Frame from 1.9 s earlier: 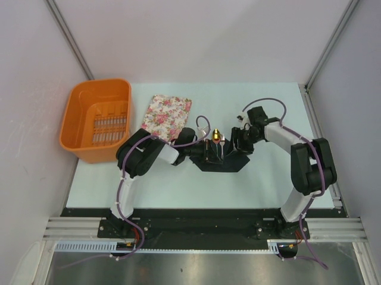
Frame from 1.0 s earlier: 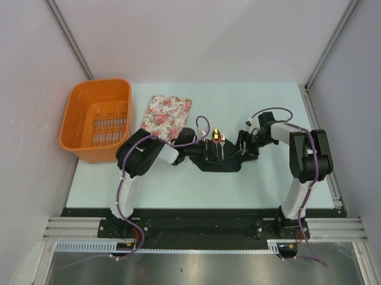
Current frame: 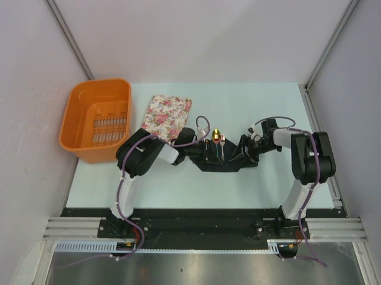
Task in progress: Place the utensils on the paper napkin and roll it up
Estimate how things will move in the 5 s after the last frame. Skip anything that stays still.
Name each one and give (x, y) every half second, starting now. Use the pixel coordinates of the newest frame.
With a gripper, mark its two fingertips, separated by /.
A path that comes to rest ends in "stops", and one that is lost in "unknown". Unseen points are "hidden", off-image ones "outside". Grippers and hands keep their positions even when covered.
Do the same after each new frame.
robot's left gripper: (221, 163)/(221, 163) (221, 163)/(221, 163) (221, 162)/(221, 162) (221, 163)/(221, 163) (221, 163)/(221, 163) (221, 162)/(221, 162) (221, 163)/(221, 163) (221, 162)/(221, 162) (218, 162)/(218, 162) (213, 162)/(213, 162) (210, 168)/(210, 168)
robot's right gripper: (230, 160)/(238, 167) (231, 163)/(240, 171) (233, 150)/(240, 157) (233, 157)/(233, 157) (233, 155)/(240, 159) (236, 158)/(243, 162) (230, 159)/(230, 159) (219, 159)/(219, 159) (217, 158)/(217, 158) (216, 159)/(216, 159) (214, 160)/(214, 160)

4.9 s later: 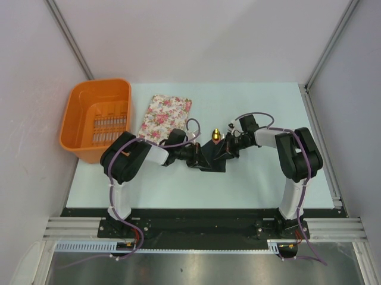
robot's left gripper: (210, 167)/(210, 167) (210, 168)/(210, 168) (205, 165)/(206, 164) (200, 153)/(203, 154) (202, 160)/(202, 160) (204, 165)/(204, 165) (207, 164)/(207, 164) stops
robot's right gripper: (215, 159)/(215, 159) (212, 162)/(212, 162) (208, 160)/(212, 163) (206, 157)/(211, 162) (207, 158)/(211, 162) (208, 159)/(210, 162) (208, 159)/(210, 162) (208, 160)/(210, 162) (209, 156)/(212, 159) (222, 153)/(222, 154) (218, 161)/(218, 161)

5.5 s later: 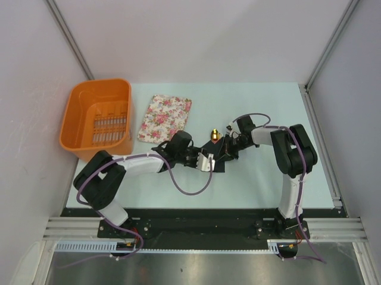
robot's left gripper: (203, 154)/(202, 161) (205, 152)/(204, 158) (210, 150)/(211, 156) (206, 151)/(208, 153) (205, 159)/(208, 159) (203, 159)/(207, 160) (204, 160)/(206, 160) (205, 159)/(205, 159) (201, 160)/(201, 160) (202, 158)/(205, 158) (204, 157)/(207, 157)

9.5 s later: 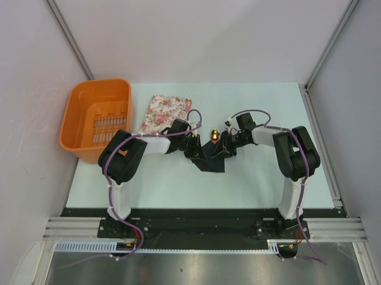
robot's left gripper: (207, 160)/(207, 160) (206, 160)/(206, 160) (203, 159)/(206, 159) (210, 161)/(211, 161) (208, 164)/(208, 164) (208, 164)/(208, 164) (215, 161)/(215, 161) (214, 164)/(214, 164) stops
robot's right gripper: (212, 157)/(213, 158) (214, 156)/(214, 157) (213, 158)/(214, 159) (214, 159)/(214, 159) (214, 153)/(214, 153) (214, 153)/(214, 153) (214, 153)/(214, 153) (214, 153)/(214, 153) (212, 152)/(213, 152) (212, 154)/(212, 154) (210, 150)/(212, 150)

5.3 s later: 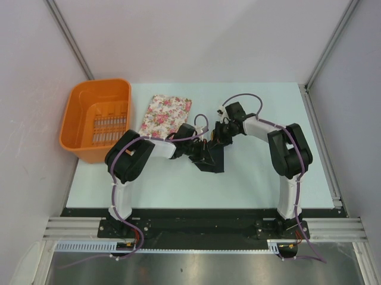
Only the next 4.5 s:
robot's left gripper: (214, 164)/(214, 164) (213, 163)/(213, 163) (190, 153)/(198, 152) (195, 157)/(202, 155) (206, 158)/(212, 156) (199, 159)/(200, 159) (207, 160)/(207, 160) (211, 163)/(211, 163) stops

